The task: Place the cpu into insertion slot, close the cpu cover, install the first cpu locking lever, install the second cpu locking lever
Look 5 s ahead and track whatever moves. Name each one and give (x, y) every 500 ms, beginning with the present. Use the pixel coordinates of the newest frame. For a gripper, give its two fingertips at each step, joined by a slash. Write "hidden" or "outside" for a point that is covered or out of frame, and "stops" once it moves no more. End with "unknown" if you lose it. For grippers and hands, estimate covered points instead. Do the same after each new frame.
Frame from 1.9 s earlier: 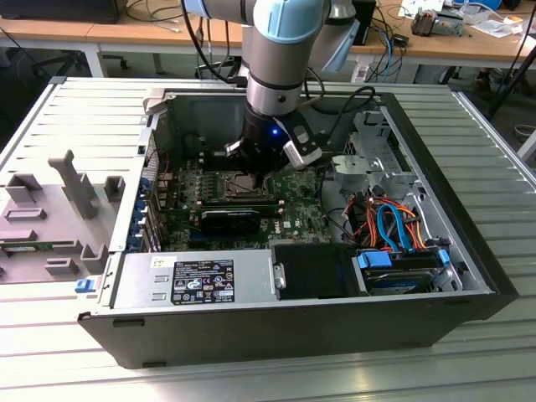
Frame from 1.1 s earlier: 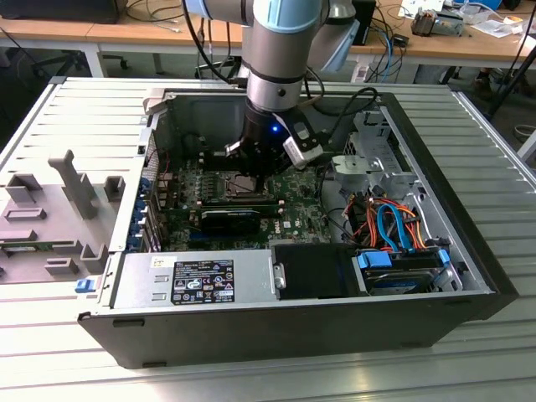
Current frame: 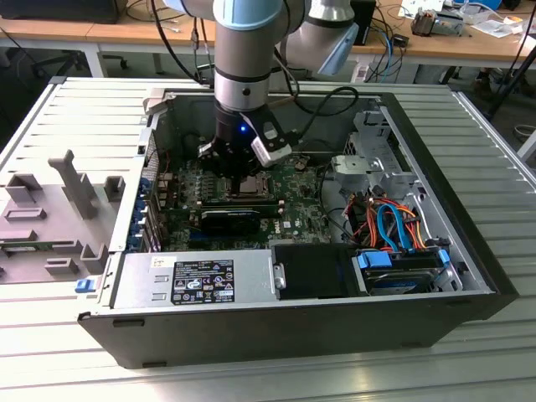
gripper: (238, 192)/(238, 192) (234, 192)/(234, 192) (235, 186)/(235, 186) (236, 186)/(235, 186) (236, 189)/(235, 189) (235, 188)/(235, 188) (233, 188)/(233, 188) (232, 188)/(232, 188) (232, 188)/(231, 188) stops

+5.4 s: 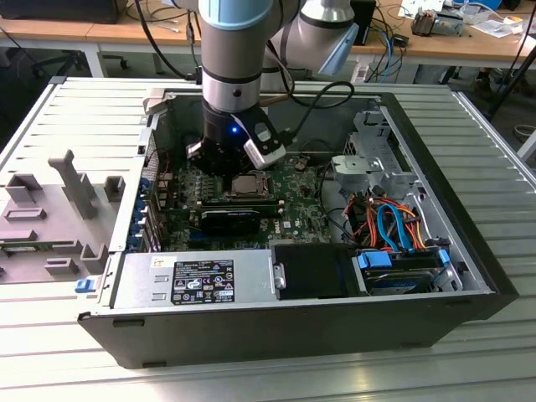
gripper: (227, 189)/(227, 189) (227, 188)/(227, 188) (227, 190)/(227, 190) (226, 191)/(226, 191) (224, 194)/(224, 194) stops

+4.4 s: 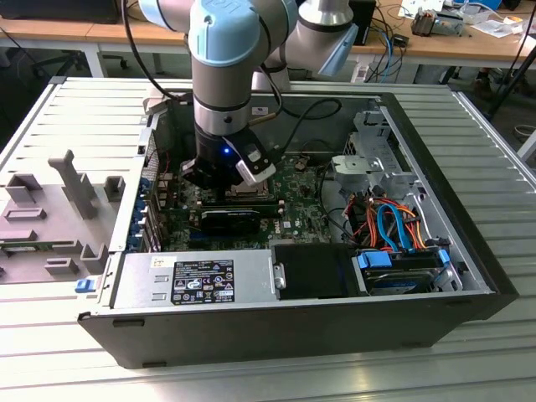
metal cpu locking lever: (242, 198) (242, 198) (242, 198) (242, 197) (242, 195) (242, 194) (242, 193) (242, 190) stops
gripper: (221, 199)/(221, 199) (221, 197)/(221, 197) (221, 198)/(221, 198) (222, 197)/(222, 197) (222, 196)/(222, 196) (222, 192)/(221, 192) (222, 186)/(222, 186) (224, 182)/(224, 182) (226, 177)/(226, 177) (229, 172)/(229, 173) (237, 173)/(237, 173)

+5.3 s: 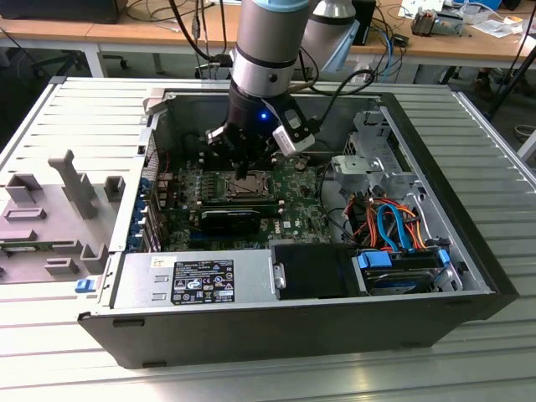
gripper: (241, 176)/(241, 176) (242, 178)/(241, 178) (245, 181)/(245, 181) (255, 186)/(254, 186) (262, 189)/(262, 189) (263, 193)/(262, 193) (263, 195)/(262, 195) (261, 197)/(261, 197) (251, 198)/(251, 198) (239, 199)/(239, 199) (230, 199)/(230, 199)

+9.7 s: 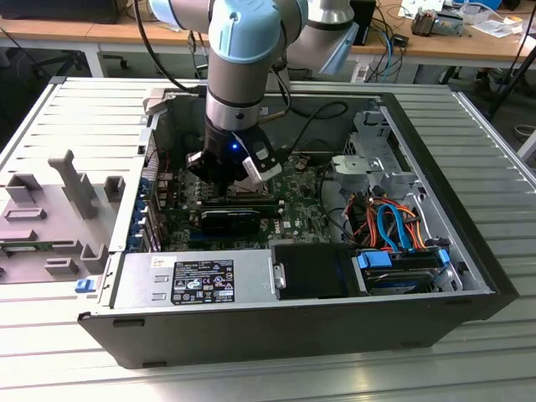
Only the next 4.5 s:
gripper: (223, 196)/(222, 196) (222, 191)/(222, 191) (223, 185)/(223, 185) (231, 183)/(231, 183) (241, 181)/(241, 181) (253, 180)/(253, 180) (260, 186)/(260, 186) (261, 188)/(260, 188) (267, 189)/(266, 189) (278, 190)/(278, 190)

